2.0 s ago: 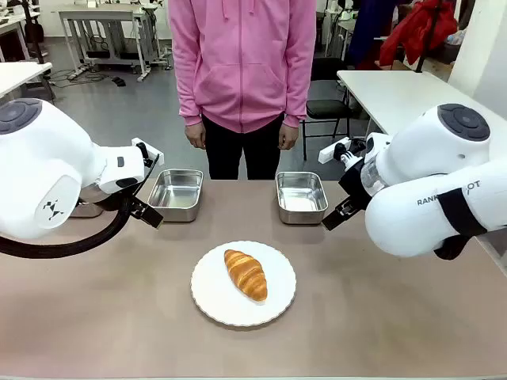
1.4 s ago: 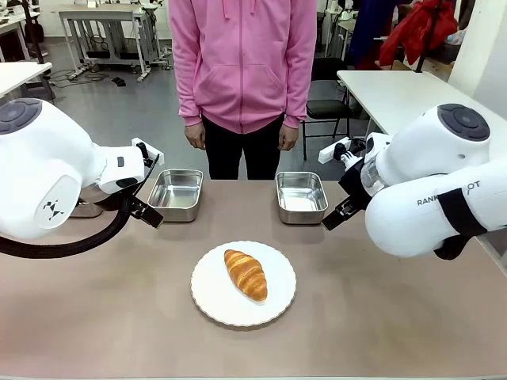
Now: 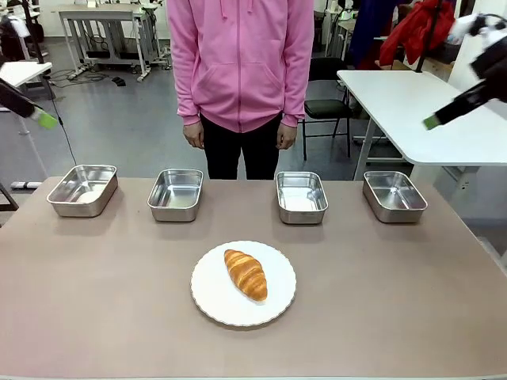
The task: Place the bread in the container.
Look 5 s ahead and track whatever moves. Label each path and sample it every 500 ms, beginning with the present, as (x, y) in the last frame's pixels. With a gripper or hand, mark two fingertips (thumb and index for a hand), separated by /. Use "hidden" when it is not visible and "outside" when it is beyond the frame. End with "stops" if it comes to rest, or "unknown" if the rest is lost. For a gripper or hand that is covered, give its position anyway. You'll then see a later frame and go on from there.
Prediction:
robot's left gripper: (55, 127)/(43, 114) (22, 119)/(12, 108) (22, 117)/(14, 106) outside outside stops
robot's right gripper: (451, 112)/(421, 127) (480, 113)/(453, 125) (483, 111)/(455, 123) (497, 101)/(476, 109) (498, 99)/(480, 105) stops

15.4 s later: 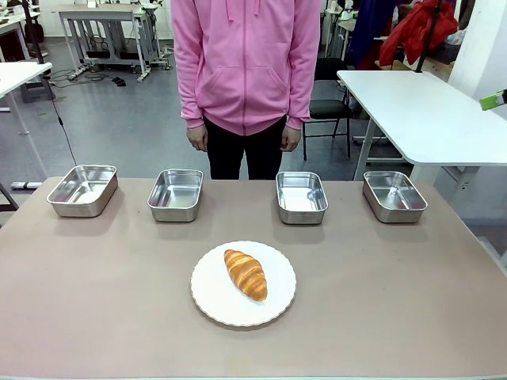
hand on the left: (206, 147)/(204, 150) (206, 147)/(203, 150) (205, 146)/(202, 150) (205, 146)/(201, 149) (198, 152)/(194, 159) (188, 154)/(179, 162) (190, 158)/(183, 168) stops
hand on the right: (284, 147)/(285, 151) (283, 147)/(285, 151) (282, 146)/(284, 150) (281, 145)/(283, 149) (282, 145)/(283, 149) (285, 146)/(287, 150) (302, 145)/(303, 149) (315, 147)/(314, 150) (316, 149)/(315, 152) (298, 146)/(299, 150) (285, 143)/(286, 147)
robot's left gripper: outside outside outside outside outside outside outside outside outside (88, 72)/(70, 72) (192, 125)/(157, 128)

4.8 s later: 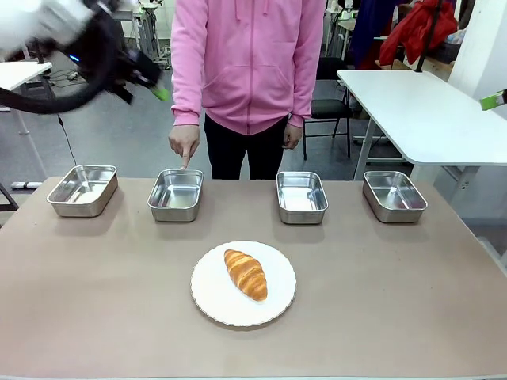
golden croissant: (246, 275) (246, 275) (246, 275) (246, 275) (246, 275) (246, 275) (246, 275) (247, 275) (249, 275) (241, 257) (214, 225)
robot's left gripper: (161, 95)/(130, 97) (217, 170)/(180, 176) (214, 168)/(177, 174) (231, 186)/(192, 199) (252, 229)/(215, 248) (258, 258)/(222, 277) (266, 264)/(230, 282) (266, 272)/(236, 286) (260, 274)/(235, 283) (259, 273)/(237, 282) (233, 212)/(210, 217)

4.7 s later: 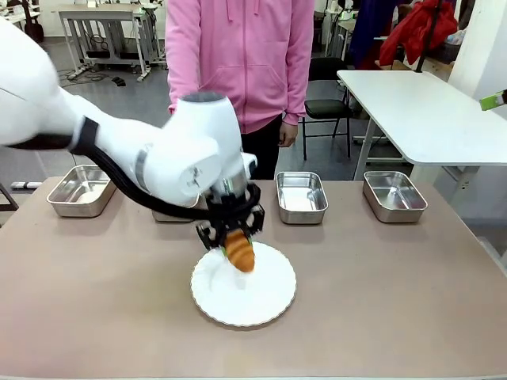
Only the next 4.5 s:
golden croissant: (238, 248) (198, 210) (166, 180) (166, 183) (167, 184) (179, 186) (188, 190) stops
hand on the left: (187, 157)/(181, 168) (189, 156)/(182, 168) (190, 155)/(183, 168) (190, 156)/(184, 168) (190, 156)/(184, 168) (191, 155)/(184, 167) (191, 154)/(184, 167) (191, 154)/(184, 167) (195, 149)/(189, 158) (200, 142)/(197, 145)
robot's left gripper: (253, 255)/(230, 263) (221, 192)/(198, 196) (178, 185)/(158, 187) (177, 195)/(160, 195) (182, 186)/(166, 186) (189, 182)/(166, 183) (191, 179)/(165, 180) (191, 179)/(165, 180) (185, 173)/(158, 173) (147, 187)/(116, 185)

